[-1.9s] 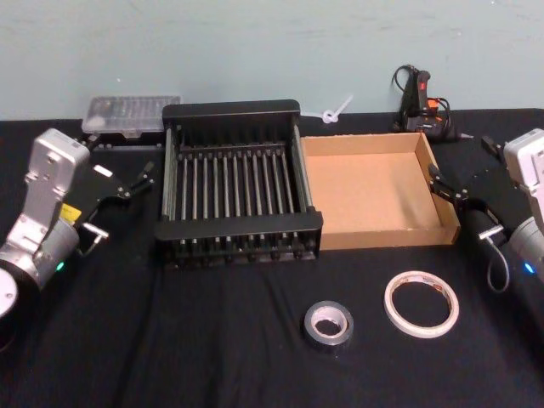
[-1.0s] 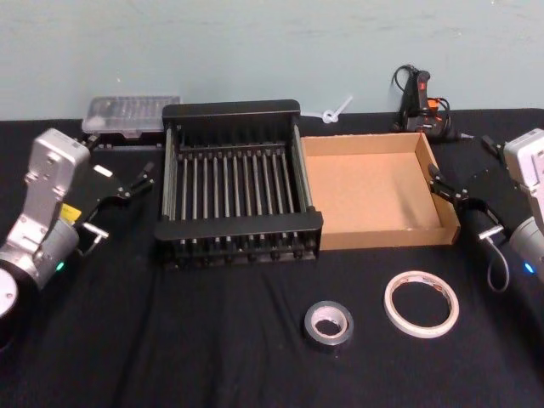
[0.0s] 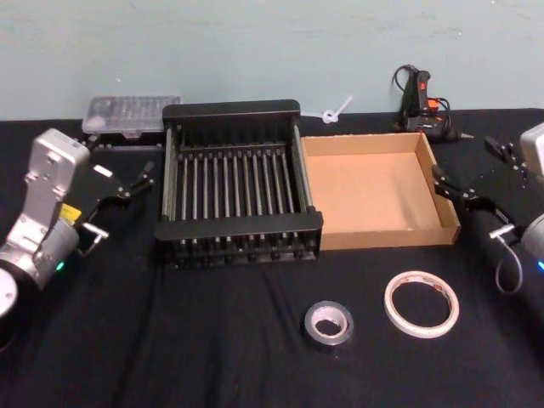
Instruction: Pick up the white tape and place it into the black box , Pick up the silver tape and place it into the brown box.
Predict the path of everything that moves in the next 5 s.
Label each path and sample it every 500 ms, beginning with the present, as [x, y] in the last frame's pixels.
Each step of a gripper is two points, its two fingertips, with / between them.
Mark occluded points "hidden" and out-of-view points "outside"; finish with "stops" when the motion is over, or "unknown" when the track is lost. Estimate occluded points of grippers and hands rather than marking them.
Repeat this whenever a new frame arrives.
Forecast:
robot's right gripper: [435, 166]/[485, 142] [443, 197]/[490, 173] [436, 249]/[480, 225] [427, 279]/[468, 254] [422, 287]/[462, 263] [423, 286]/[463, 262] [422, 286]/[463, 263] [421, 287]/[461, 263] [421, 286]/[461, 263] [422, 286]/[460, 263] [430, 281]/[452, 268]

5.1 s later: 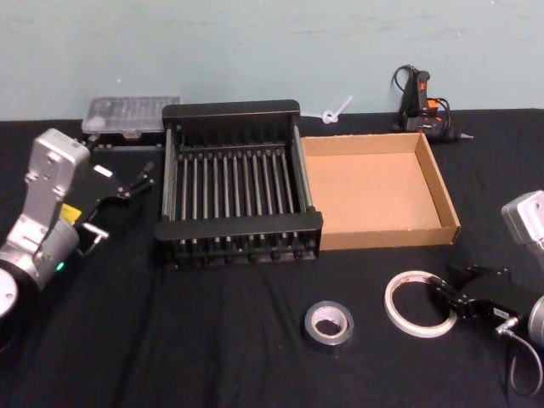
white tape roll: [422, 304] [425, 298] [425, 298] [424, 274] [406, 226] [371, 192] [329, 167] [289, 156] [282, 156] [269, 172] [256, 195]
robot's right gripper: [432, 279]/[450, 269] [441, 277]/[446, 274] [441, 276]/[446, 274] [442, 250]/[447, 247] [424, 203]/[429, 200] [388, 168]/[392, 165] [346, 144]/[351, 141] [305, 133]/[310, 130] [294, 130]/[299, 127] [289, 133]/[302, 124] [280, 139]/[310, 118]

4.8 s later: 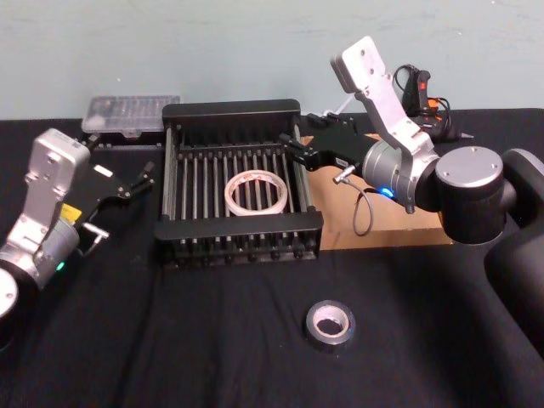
robot's right gripper: [284, 136]/[307, 121] [277, 140]/[317, 114] [300, 146]/[341, 118] [353, 199]/[390, 165] [356, 264]/[389, 225] [343, 295]/[373, 256] [333, 310]/[362, 270] [331, 317]/[360, 278] [326, 319]/[354, 280] stops

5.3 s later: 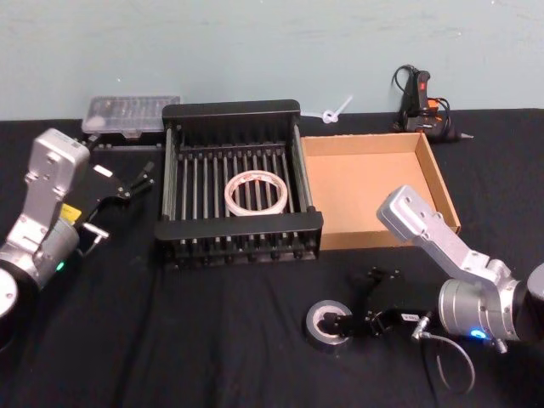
silver tape roll: [330, 326] [332, 323] [337, 319] [339, 311] [359, 252] [377, 192] [378, 179] [378, 180] [378, 189] [378, 201] [378, 201]
robot's right gripper: [326, 316]/[352, 281] [331, 307]/[346, 289] [338, 301]/[343, 295] [340, 295]/[345, 289] [364, 234]/[370, 229] [383, 177]/[390, 173] [385, 166]/[392, 162] [385, 165]/[392, 162] [379, 167]/[395, 160] [369, 172]/[404, 155] [372, 166]/[414, 146]

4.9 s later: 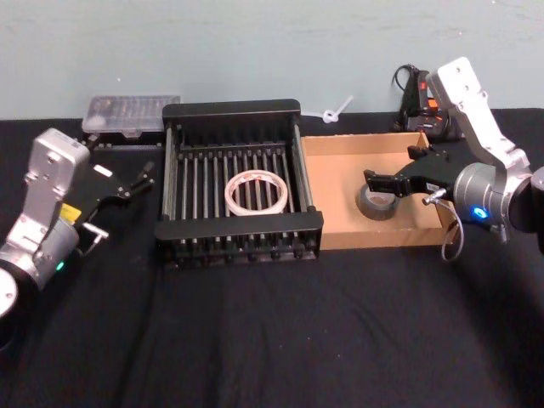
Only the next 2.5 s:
robot's right gripper: [368, 172]/[409, 152] [387, 139]/[435, 118] [388, 161]/[437, 140] [393, 167]/[442, 148] stops

